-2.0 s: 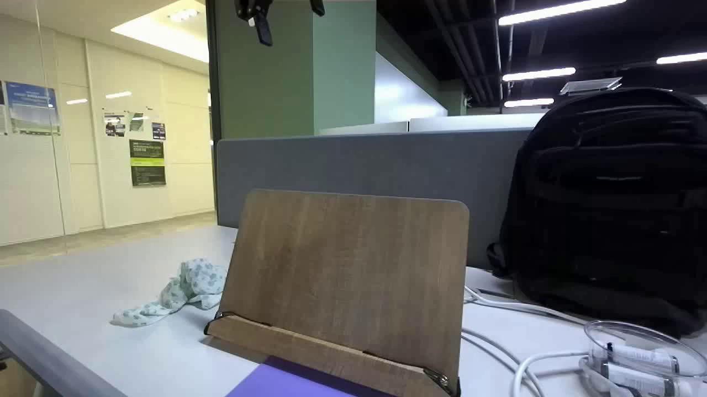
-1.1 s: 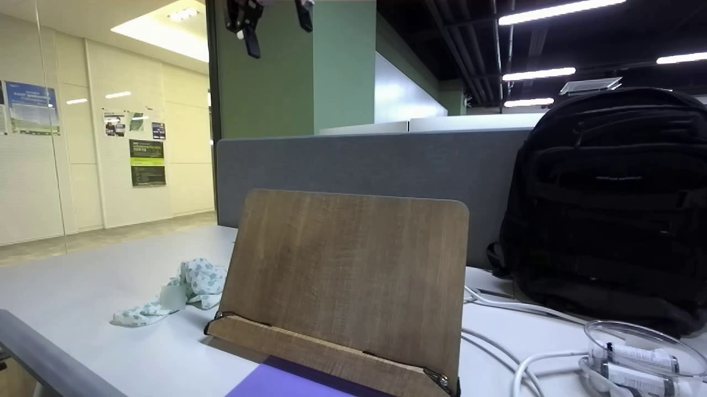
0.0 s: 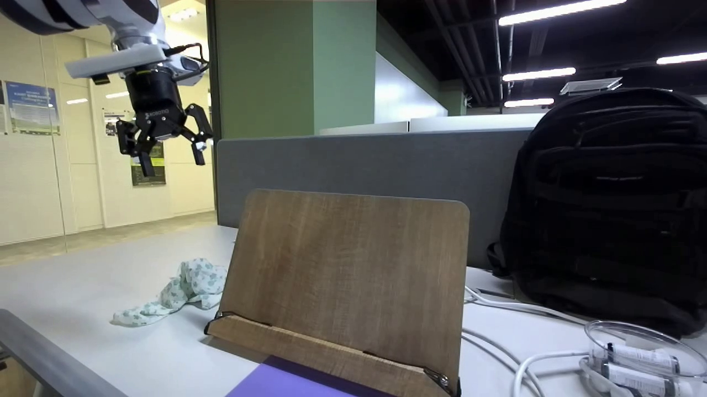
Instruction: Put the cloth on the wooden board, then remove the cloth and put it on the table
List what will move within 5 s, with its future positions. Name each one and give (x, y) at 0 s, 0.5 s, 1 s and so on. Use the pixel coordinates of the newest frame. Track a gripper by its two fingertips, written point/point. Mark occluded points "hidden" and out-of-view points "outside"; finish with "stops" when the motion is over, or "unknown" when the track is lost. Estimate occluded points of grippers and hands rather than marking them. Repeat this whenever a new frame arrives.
white and green patterned cloth: (183, 292) (183, 292) (183, 292) (183, 292) (183, 292) (185, 291) (198, 270) (243, 197) (300, 140) (306, 161) (298, 181)
gripper: (199, 165)/(152, 176) (199, 169)/(153, 179) (209, 210)/(164, 218) (212, 241)/(169, 245) (208, 258)/(175, 261) (205, 270)/(194, 271) (205, 246)/(203, 246) (241, 160)/(240, 160) (295, 93)/(294, 93) (313, 115)/(312, 115) (290, 136)/(289, 136)

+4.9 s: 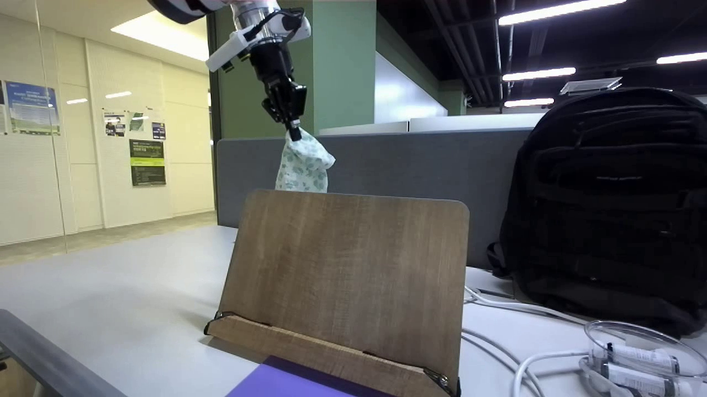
white and green patterned cloth: (303, 183) (286, 175) (280, 166) (309, 173) (327, 182) (317, 181) (306, 183) (307, 265) (300, 267) stops
gripper: (297, 140)/(296, 140) (270, 120)/(269, 120) (275, 115)/(274, 115) (317, 91)/(316, 91) (315, 126)/(314, 126) (293, 131)/(293, 132) (279, 156)/(278, 157) (282, 163)/(273, 169) (299, 119)/(272, 132) (302, 113)/(266, 119) (305, 118)/(267, 124)

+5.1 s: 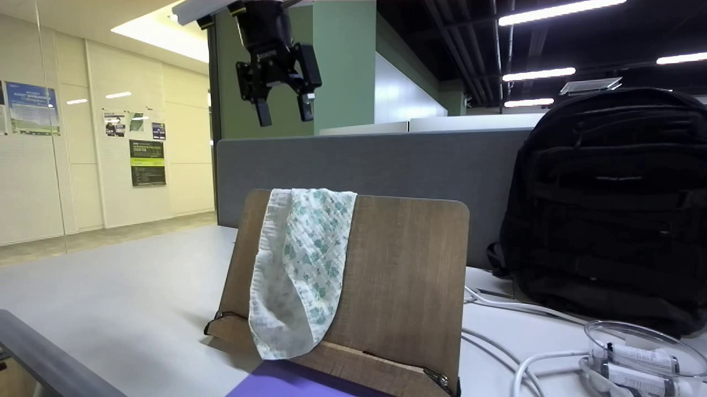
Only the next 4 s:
white and green patterned cloth: (300, 267) (300, 267) (300, 267) (286, 263) (271, 259) (257, 257) (242, 266) (227, 274) (217, 280)
gripper: (307, 120)/(269, 126) (328, 149)/(284, 153) (325, 186)/(279, 187) (317, 204)/(287, 204) (303, 209)/(298, 209) (254, 196)/(252, 196) (218, 189)/(217, 189) (221, 230)/(220, 230) (220, 255)/(208, 256)

